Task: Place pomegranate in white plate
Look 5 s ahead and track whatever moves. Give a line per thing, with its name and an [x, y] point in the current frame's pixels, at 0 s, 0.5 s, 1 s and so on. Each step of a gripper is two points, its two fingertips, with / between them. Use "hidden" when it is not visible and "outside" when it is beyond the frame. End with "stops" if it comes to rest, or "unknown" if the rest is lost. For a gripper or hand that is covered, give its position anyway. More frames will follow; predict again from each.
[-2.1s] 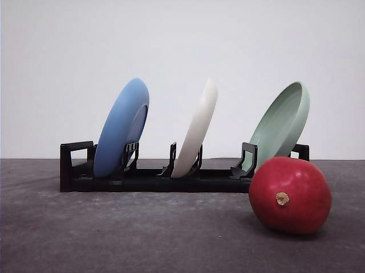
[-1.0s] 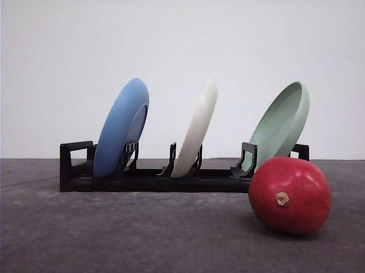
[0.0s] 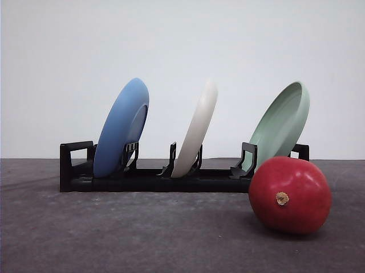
white plate: [195, 129] [195, 129] [195, 129] [195, 129] [195, 129] [197, 118] [200, 99] [174, 53] [128, 30] [115, 95] [106, 193]
left gripper: outside outside [154, 40]/[190, 1] [186, 64]/[226, 34] [201, 92]/[236, 77] [207, 84]/[231, 79] [216, 59]/[228, 59] [214, 17]/[222, 20] outside [145, 94]/[161, 106] [146, 196]/[158, 209]

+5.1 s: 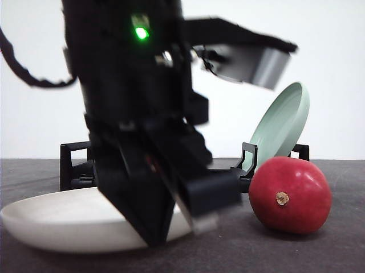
white plate: [103, 219] [109, 225] stops
red pomegranate: [290, 195] [290, 195] [290, 195] [290, 195] [290, 195] [290, 195] [288, 195] [253, 170] [178, 125] [134, 151] [124, 185]
left gripper: [147, 233]/[157, 246] [139, 182]/[181, 209] [66, 56]/[120, 79] outside outside outside outside outside outside outside outside
right gripper: outside outside outside outside [277, 96]/[344, 134] [251, 156]/[332, 188] [240, 200]/[323, 221] [208, 175]/[281, 196] [134, 126]/[198, 158] [86, 155]/[160, 182] [73, 190]/[157, 209]

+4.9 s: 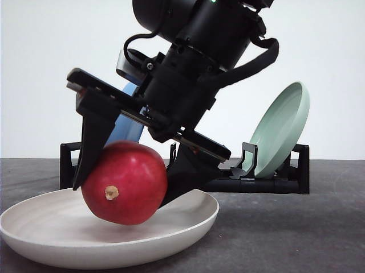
red pomegranate: [124, 183] [125, 192] [117, 194] [117, 194] [119, 195] [123, 195] [122, 195] stops
right gripper: [74, 189]/[156, 208] [71, 191]/[158, 213] [111, 97]/[186, 115] [163, 0]/[226, 9] outside outside outside outside outside outside outside

